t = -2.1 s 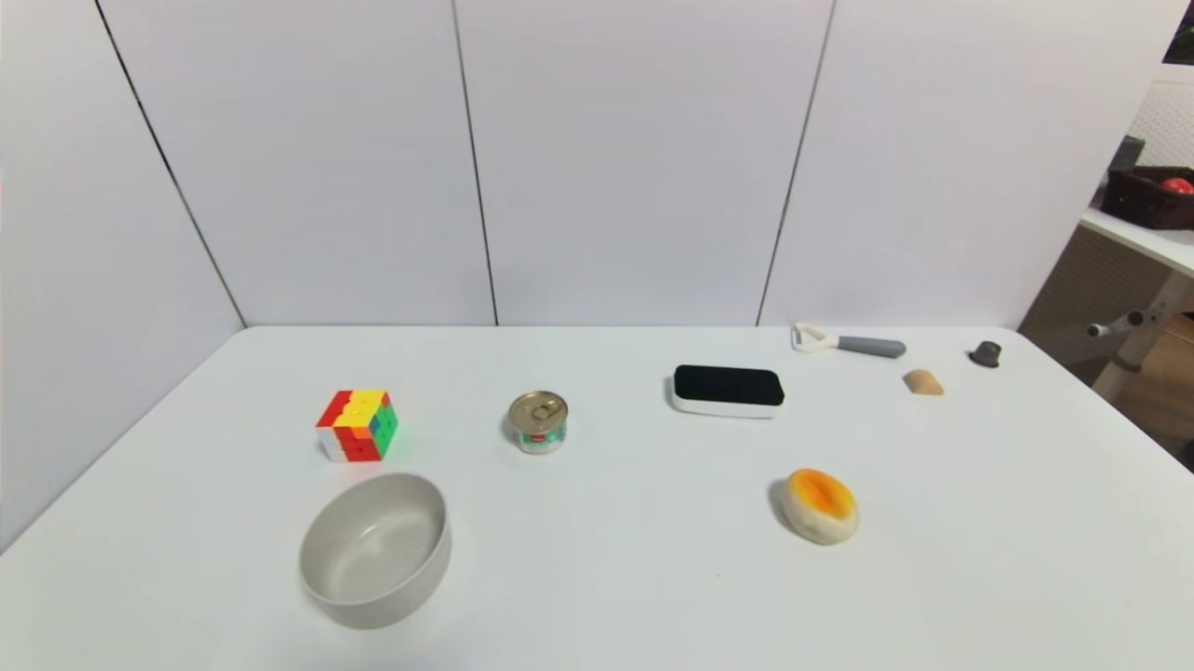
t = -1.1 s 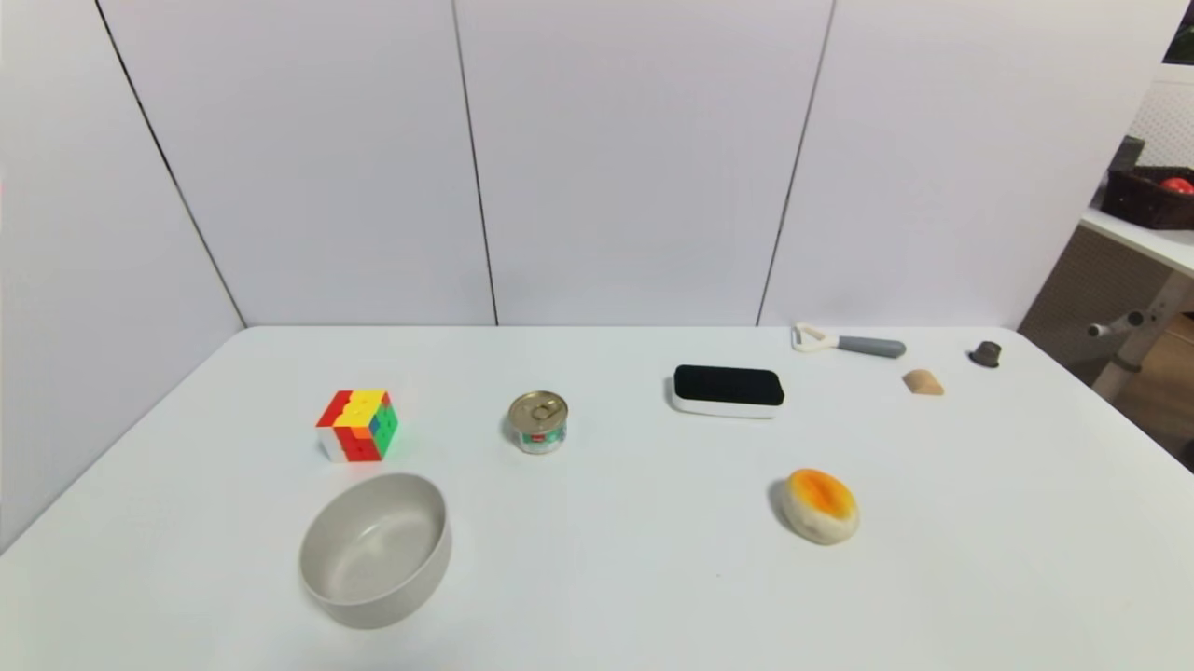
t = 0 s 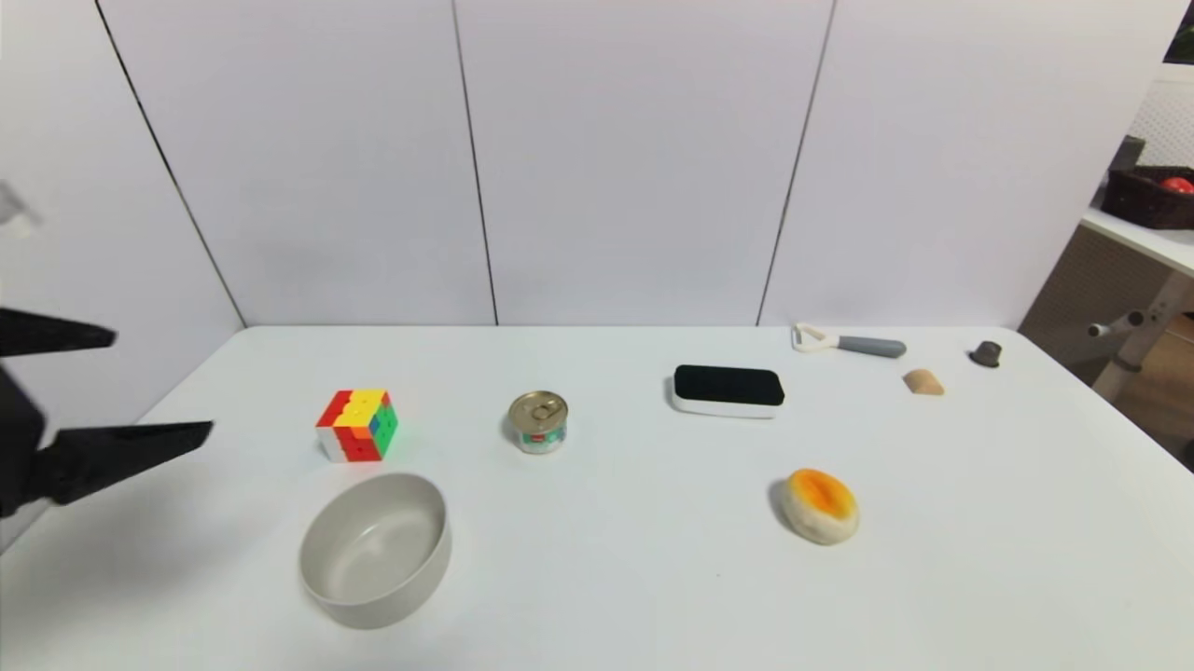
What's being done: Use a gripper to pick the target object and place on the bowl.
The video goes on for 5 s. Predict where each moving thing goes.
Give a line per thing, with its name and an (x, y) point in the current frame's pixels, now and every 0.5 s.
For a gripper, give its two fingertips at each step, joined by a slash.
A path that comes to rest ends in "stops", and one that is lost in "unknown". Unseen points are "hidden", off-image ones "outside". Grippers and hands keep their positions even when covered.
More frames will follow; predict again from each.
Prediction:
robot's left gripper: (100, 343)/(194, 428) (477, 303)/(513, 371) (683, 338)/(710, 406) (766, 321)/(805, 385) (738, 322)/(778, 375) (714, 360)/(750, 409) (696, 369)/(728, 421) (692, 335)/(727, 388) (684, 328)/(717, 380) (684, 344)/(715, 396) (684, 346)/(715, 398)

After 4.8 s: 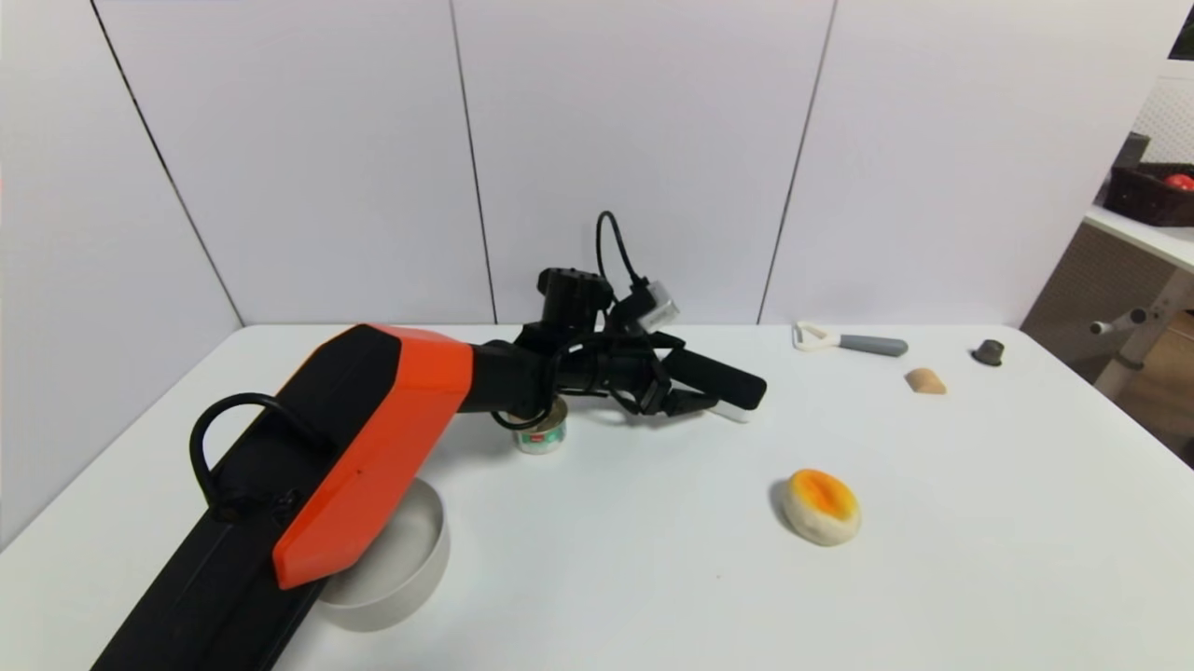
robot's left gripper: (684, 345)/(714, 397) (684, 345)/(715, 397) (683, 349)/(715, 400) (686, 352)/(718, 404) (684, 366)/(716, 416) (688, 374)/(720, 425) (690, 369)/(721, 422) (693, 371)/(724, 424) (694, 362)/(725, 416) (688, 337)/(719, 394) (677, 313)/(706, 371)

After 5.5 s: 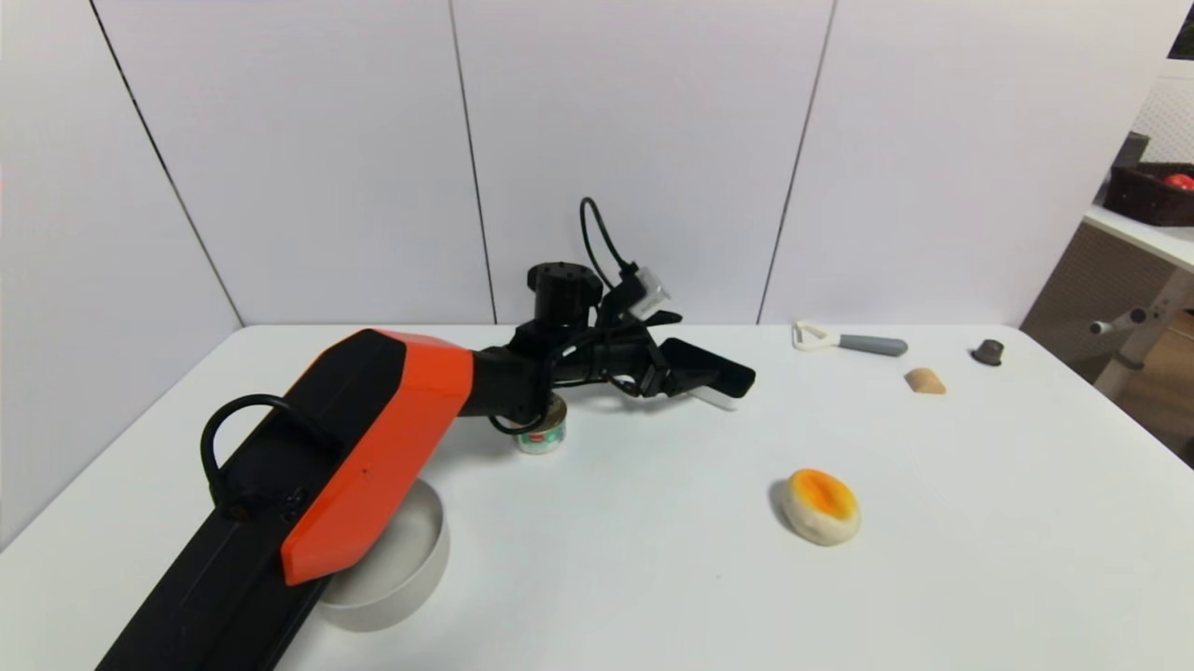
robot's left gripper: (678, 319)/(711, 371) (678, 327)/(712, 376) (683, 342)/(716, 390) (686, 347)/(718, 398) (685, 349)/(716, 401) (683, 360)/(713, 413) (685, 360)/(715, 414) (692, 361)/(723, 415) (697, 353)/(728, 409) (676, 334)/(705, 390) (673, 335)/(703, 387)

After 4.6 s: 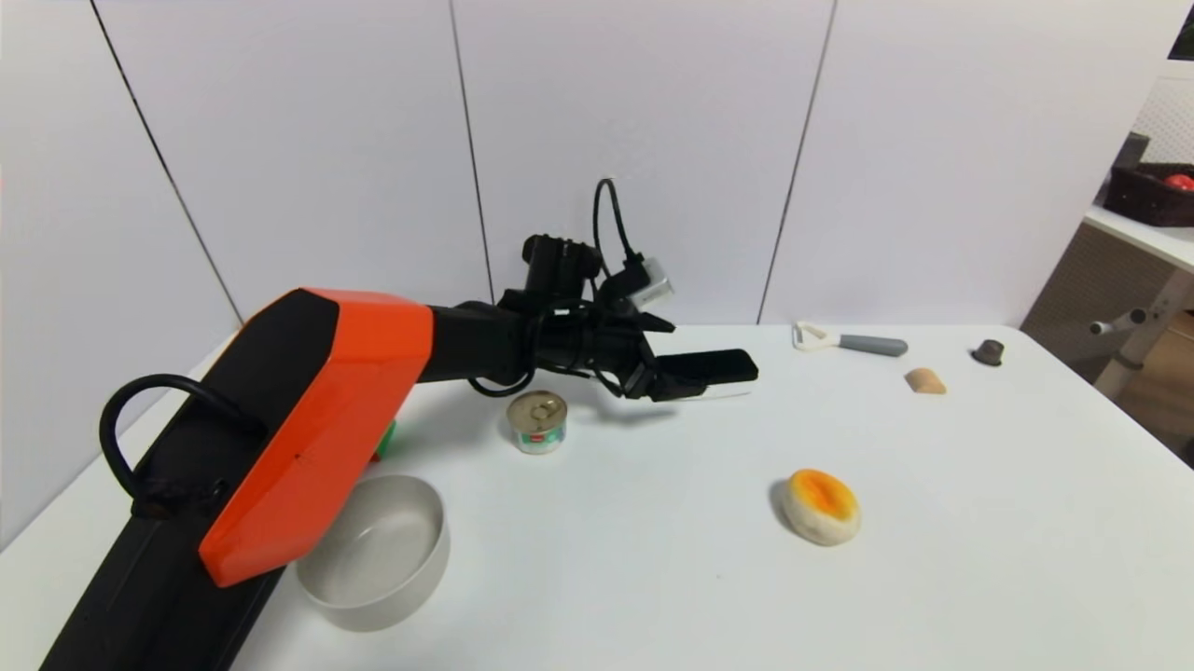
black and white eraser: (705, 375) (705, 375) (705, 375) (705, 375) (705, 375) (706, 375) (710, 376) (715, 348) (683, 333) (518, 332) (293, 454)
robot's left gripper: (673, 330)/(702, 385) (673, 337)/(703, 389) (672, 347)/(701, 397) (673, 348)/(702, 398) (674, 350)/(705, 399) (681, 355)/(709, 402) (688, 366)/(705, 395) (689, 339)/(707, 369) (659, 315)/(677, 352) (498, 303)/(517, 352) (256, 409)/(281, 470)

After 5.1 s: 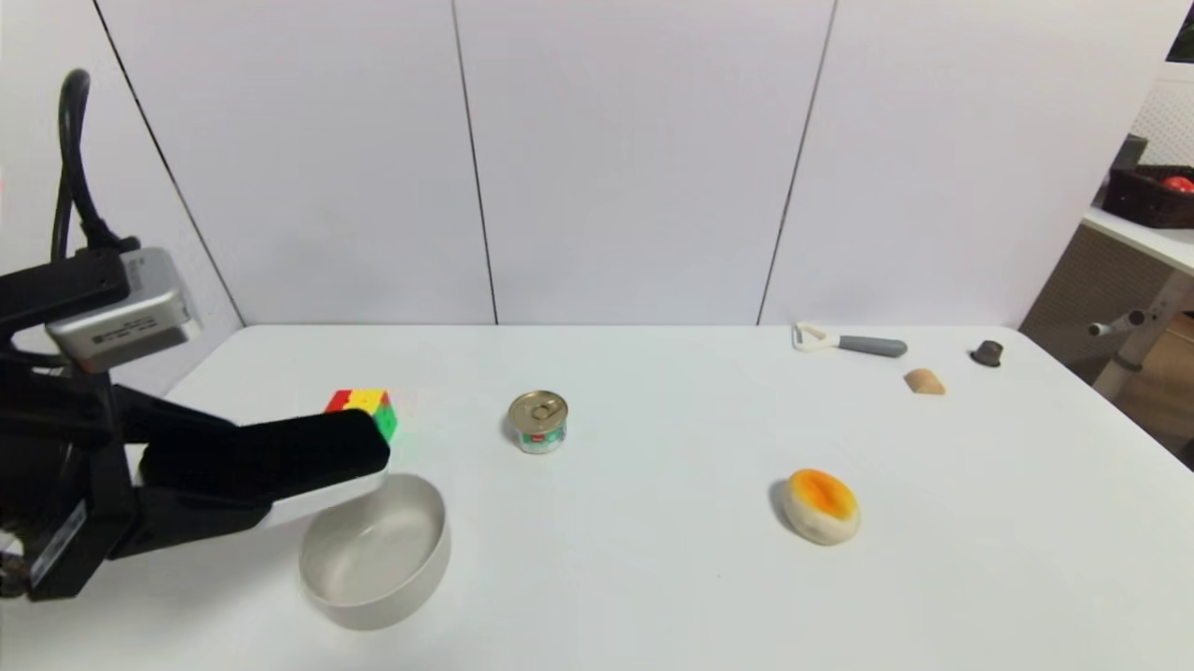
black and white eraser: (263, 472) (271, 540) (314, 538) (348, 536) (356, 537) (356, 547) stops
robot's left gripper: (237, 431)/(261, 494) (227, 517)/(243, 586) (296, 491)/(314, 546) (327, 494)/(345, 543) (339, 499)/(356, 546) (335, 488)/(358, 553) (296, 426)/(329, 513) (30, 357)/(116, 471) outside outside outside

